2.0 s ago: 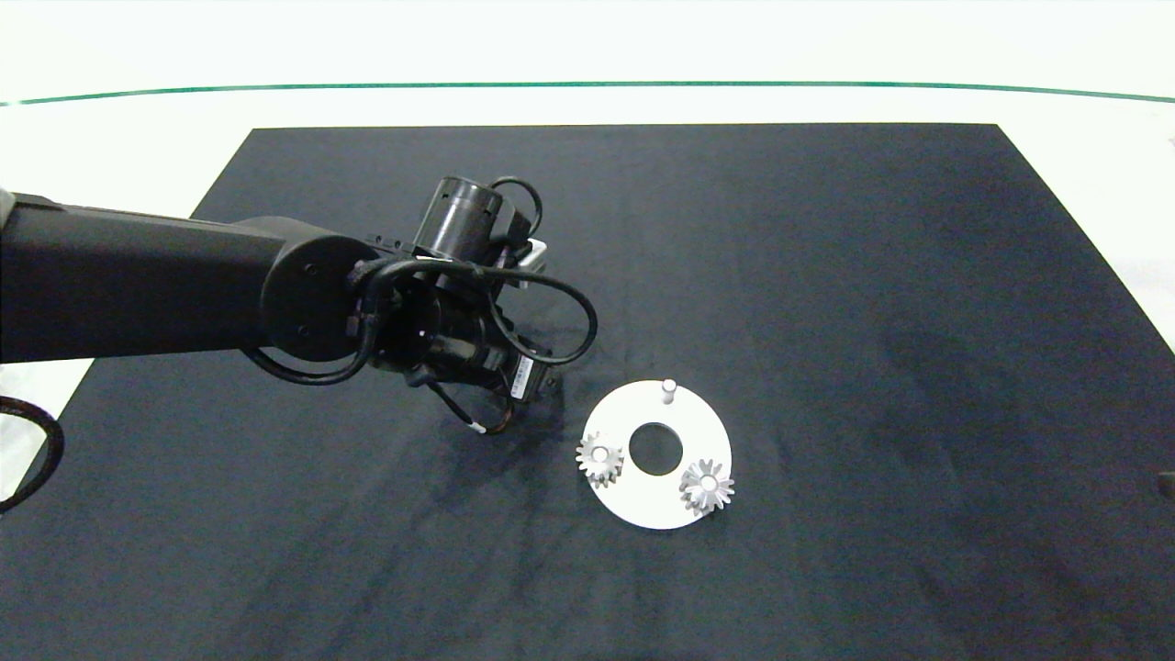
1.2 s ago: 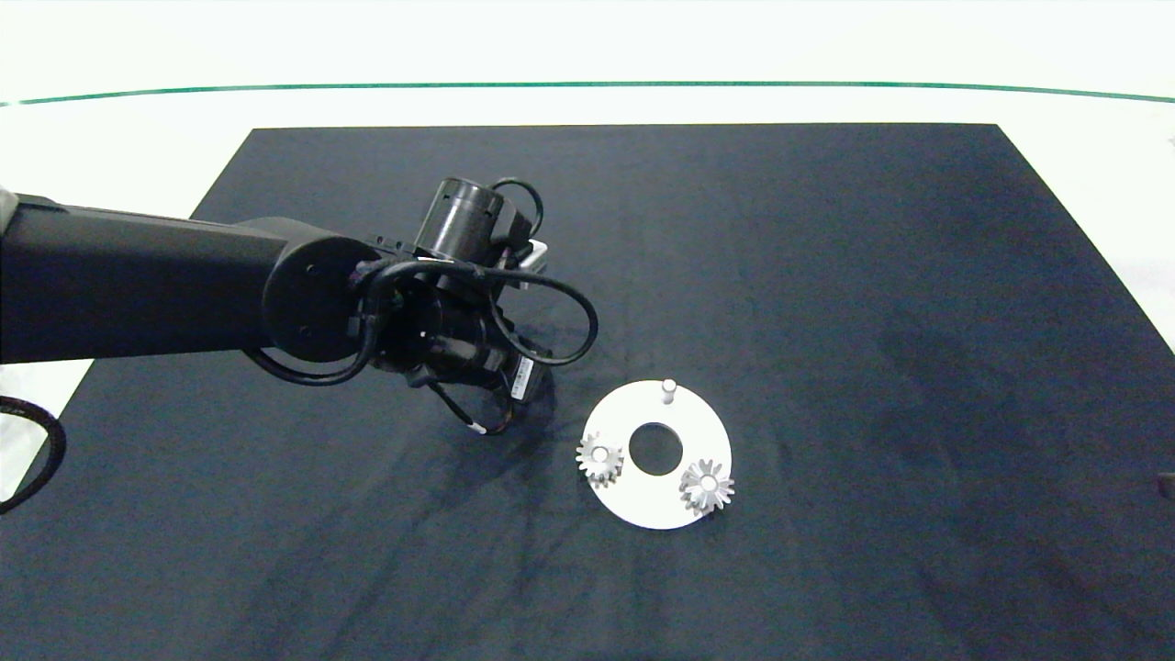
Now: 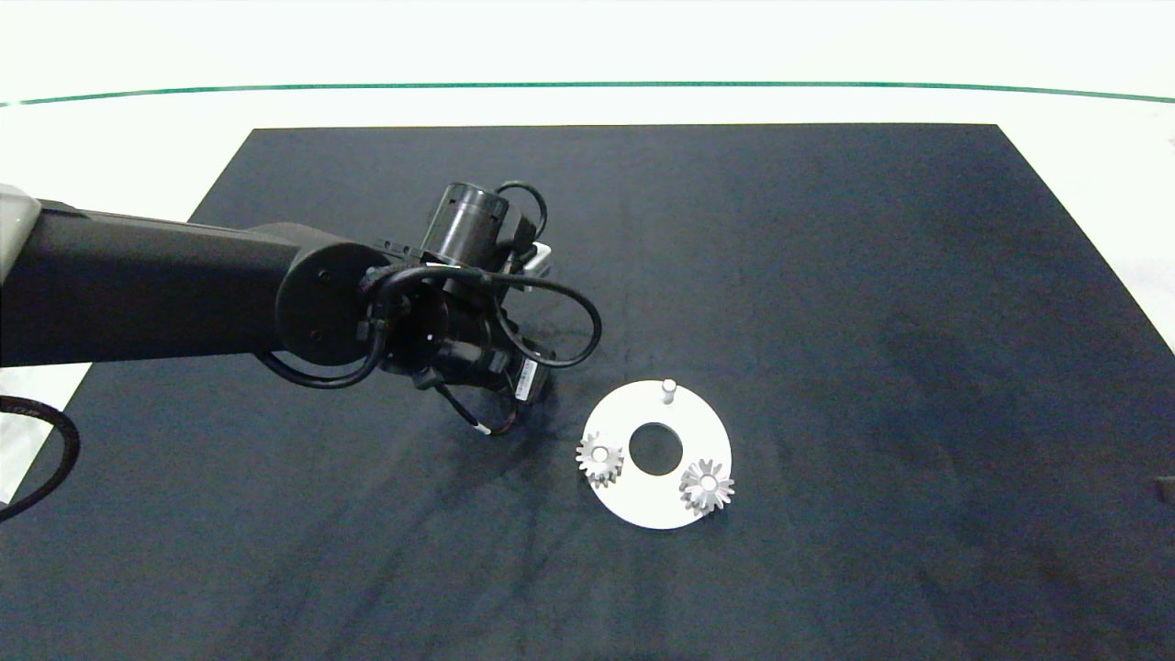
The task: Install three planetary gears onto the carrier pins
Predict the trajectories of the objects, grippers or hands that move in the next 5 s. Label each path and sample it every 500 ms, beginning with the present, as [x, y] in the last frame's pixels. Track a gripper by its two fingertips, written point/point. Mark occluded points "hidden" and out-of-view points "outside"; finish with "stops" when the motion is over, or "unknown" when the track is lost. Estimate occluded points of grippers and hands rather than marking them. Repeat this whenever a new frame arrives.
robot's left gripper: [504, 357]/[526, 367] [508, 359]/[519, 364] [507, 353]/[516, 357] [510, 330]/[520, 334] [528, 369]/[539, 375] [548, 385]/[560, 392] [592, 403]/[604, 412] [630, 390]/[641, 399] [669, 397]/[679, 406] [688, 387]/[698, 396] [686, 384]/[695, 392]
robot's right gripper: [1172, 478]/outside [1172, 478]/outside [1170, 479]/outside [1169, 477]/outside outside outside outside outside outside outside outside

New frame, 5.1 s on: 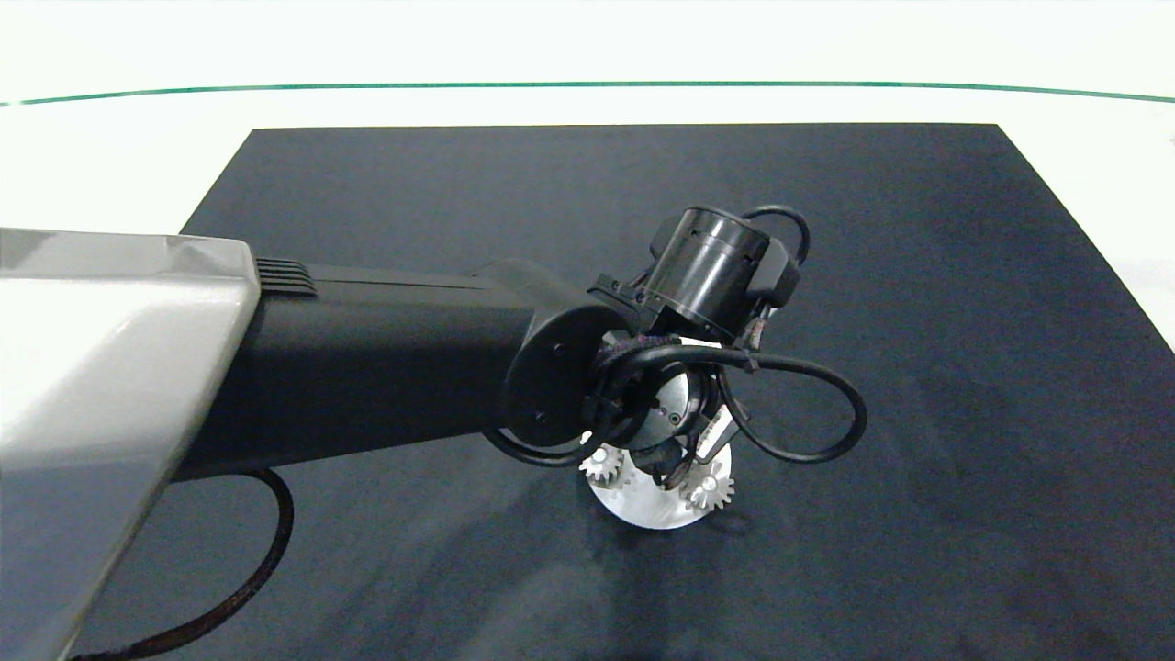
robot's left gripper: [678, 379]/[687, 387] [655, 377]/[664, 386] [653, 367]/[662, 375] [637, 389]/[646, 397] [645, 381]/[654, 390] [649, 387]/[658, 395] [652, 383]/[661, 391] [656, 379]/[665, 387] [659, 381]/[668, 390] [631, 353]/[704, 427] [629, 355]/[700, 429]

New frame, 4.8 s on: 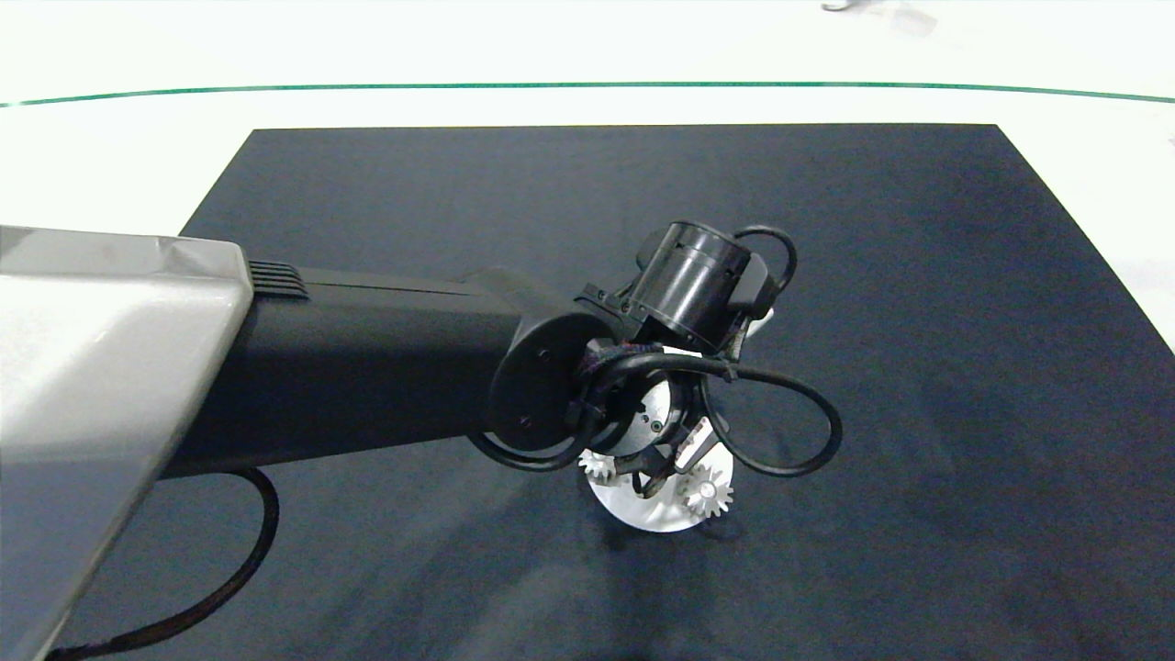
robot's left gripper: [630, 356]/[702, 430] [627, 354]/[699, 429] [589, 330]/[662, 406] [589, 319]/[667, 397] [593, 312]/[670, 389] [601, 312]/[676, 388] [605, 311]/[678, 385] [605, 310]/[676, 384] [597, 302]/[668, 374] [602, 303]/[673, 376] [610, 299]/[679, 374]

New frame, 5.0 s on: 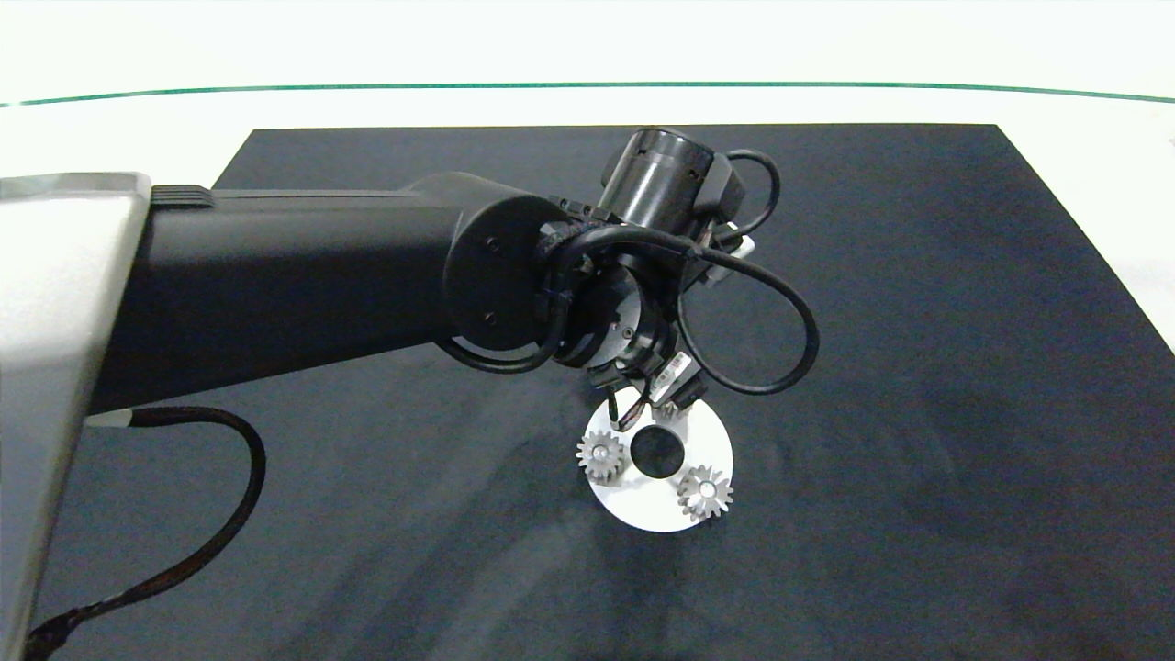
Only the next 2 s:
robot's left gripper: [610, 299]/[679, 374] [605, 295]/[674, 369] [560, 287]/[653, 351] [429, 311]/[552, 374] [202, 336]/[343, 391]

